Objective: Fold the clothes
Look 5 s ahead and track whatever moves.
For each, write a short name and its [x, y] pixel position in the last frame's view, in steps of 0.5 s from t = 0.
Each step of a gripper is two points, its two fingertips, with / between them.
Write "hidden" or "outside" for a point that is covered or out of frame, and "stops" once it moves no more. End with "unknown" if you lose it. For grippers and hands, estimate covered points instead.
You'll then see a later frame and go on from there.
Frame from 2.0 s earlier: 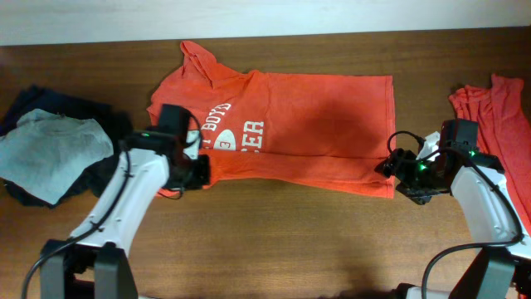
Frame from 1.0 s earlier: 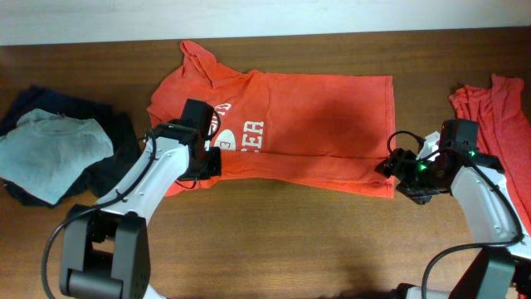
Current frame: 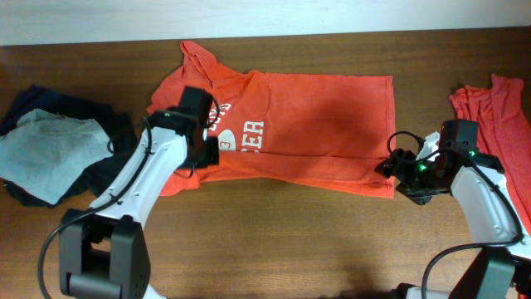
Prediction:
robot's left gripper: [202, 161]/[202, 161] [195, 159]/[215, 159] [188, 173]/[202, 173] [185, 165]/[202, 165] [184, 168]/[185, 168] [147, 142]/[164, 141] [191, 162]/[209, 164] [186, 162]/[186, 162] [158, 138]/[159, 138] [167, 137]/[198, 139] [202, 150]/[212, 152]

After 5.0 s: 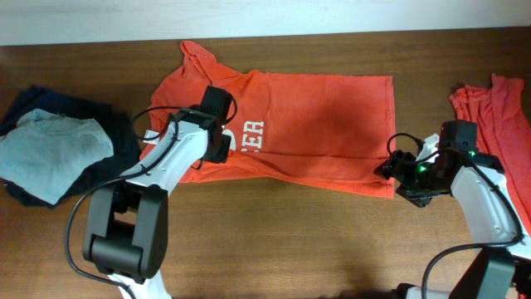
robot's left gripper: [202, 150]/[212, 152] [206, 128]/[209, 129] [200, 147]/[213, 153] [210, 157]/[226, 163] [212, 153]/[212, 153] [213, 117]/[213, 117] [189, 136]/[214, 148] [181, 150]/[198, 155] [187, 156]/[194, 158] [186, 152]/[187, 152] [181, 131]/[185, 133]

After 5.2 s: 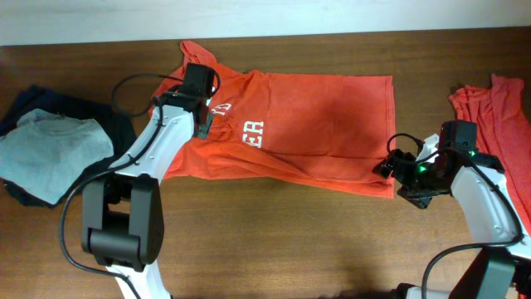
robot's left gripper: [184, 120]/[184, 120] [153, 112]/[191, 120] [130, 156]/[168, 149] [133, 152]/[170, 146] [133, 150]/[170, 144] [133, 150]/[170, 144] [133, 150]/[170, 144] [132, 149]/[170, 144] [134, 146]/[173, 143] [163, 117]/[196, 126] [166, 124]/[193, 131]
robot's right gripper: [374, 170]/[397, 191] [374, 171]/[397, 192] [390, 186]/[414, 206] [381, 187]/[400, 205] [375, 176]/[384, 187] [372, 172]/[385, 186] [384, 164]/[384, 164] [392, 146]/[392, 146] [394, 152]/[395, 153] [377, 182]/[390, 197] [383, 188]/[388, 194]

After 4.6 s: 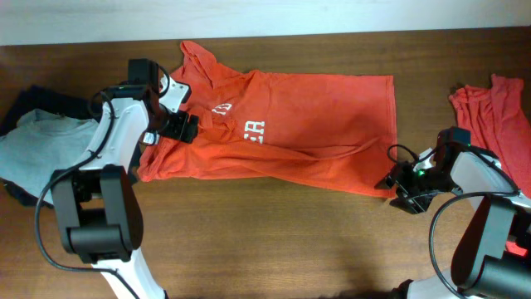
orange T-shirt with white lettering: [272, 126] [281, 131] [290, 136] [295, 138] [295, 138] [295, 139] [295, 139] [295, 139] [297, 140] [300, 141] [303, 143]
robot's left gripper: [164, 124]/[196, 133] [168, 128]/[194, 135] [167, 126]/[191, 131] [176, 125]/[178, 125] [173, 132]/[190, 134] [169, 122]/[190, 124] [182, 136]/[194, 138] [182, 130]/[183, 130] [179, 134]/[188, 135] [184, 137]/[184, 137] [175, 133]/[177, 133]
robot's right gripper: [376, 187]/[390, 203] [385, 191]/[386, 192] [413, 208]/[413, 208] [419, 210]/[419, 211] [419, 211]/[419, 211] [419, 211]/[420, 211] [419, 211]/[420, 211] [419, 211]/[420, 211] [419, 211]/[420, 211] [427, 216]/[428, 216] [430, 216]/[430, 216]

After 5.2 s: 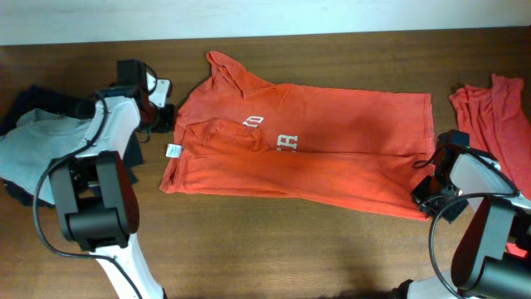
robot's left gripper: [166, 123]/[169, 123] [169, 136]/[184, 136] [190, 141]/[191, 141] [156, 143]/[166, 143] [152, 158]/[166, 155] [157, 197]/[175, 187] [154, 185]/[169, 175] [157, 192]/[169, 184] [161, 173]/[161, 173] [155, 177]/[182, 167] [169, 180]/[189, 177]
robot's right gripper: [431, 216]/[432, 217] [420, 209]/[445, 226] [426, 213]/[439, 222] [430, 215]/[436, 219] [415, 197]/[443, 218] [406, 163]/[437, 186] [403, 165]/[433, 189] [402, 169]/[433, 191] [401, 171]/[432, 194] [393, 190]/[425, 214] [385, 194]/[414, 218]

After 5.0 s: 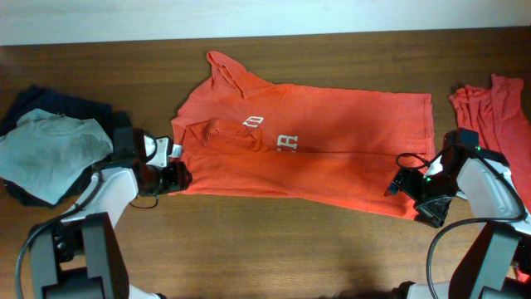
orange T-shirt with white lettering: [304, 143] [302, 144] [290, 147] [285, 159] [289, 164] stops
robot's left gripper: [169, 180]/[189, 177] [172, 180]/[172, 180] [160, 187]/[160, 186] [154, 208]/[155, 208] [125, 208]/[152, 196] [163, 117]/[193, 117] [209, 109]/[227, 99] [212, 116]/[229, 104] [219, 114]/[236, 103] [225, 112]/[231, 108] [229, 108]/[229, 108]
robot's right gripper: [385, 194]/[414, 218] [390, 199]/[419, 224] [398, 215]/[409, 226] [426, 223]/[426, 223] [434, 183]/[463, 209] [412, 131]/[438, 150] [406, 141]/[431, 160] stops

